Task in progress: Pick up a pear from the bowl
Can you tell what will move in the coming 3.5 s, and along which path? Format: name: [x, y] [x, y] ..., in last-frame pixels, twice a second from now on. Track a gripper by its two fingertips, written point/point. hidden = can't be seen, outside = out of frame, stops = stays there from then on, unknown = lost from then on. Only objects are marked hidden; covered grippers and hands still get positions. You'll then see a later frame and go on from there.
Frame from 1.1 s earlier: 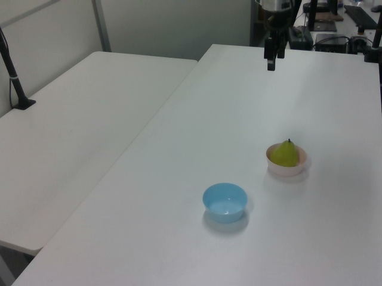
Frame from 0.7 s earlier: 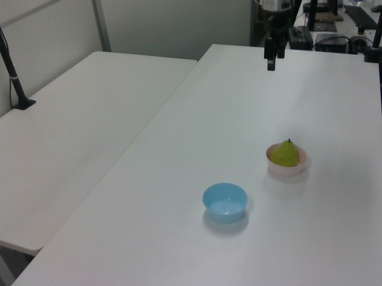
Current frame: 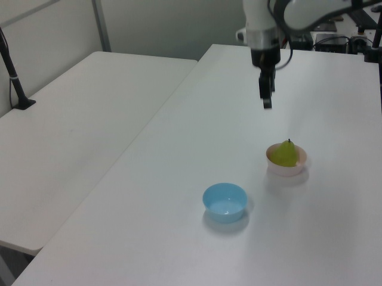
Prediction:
green pear: [285, 155] [285, 155] [285, 155] [279, 134] [278, 100] [276, 97] [270, 119] [269, 123]
gripper: [271, 94]/[268, 109] [280, 140]/[283, 159] [283, 151]/[287, 166] [279, 128]/[282, 143] [278, 94]/[279, 107] [275, 97]/[274, 108] [272, 117]/[272, 130] [266, 104]/[265, 120]

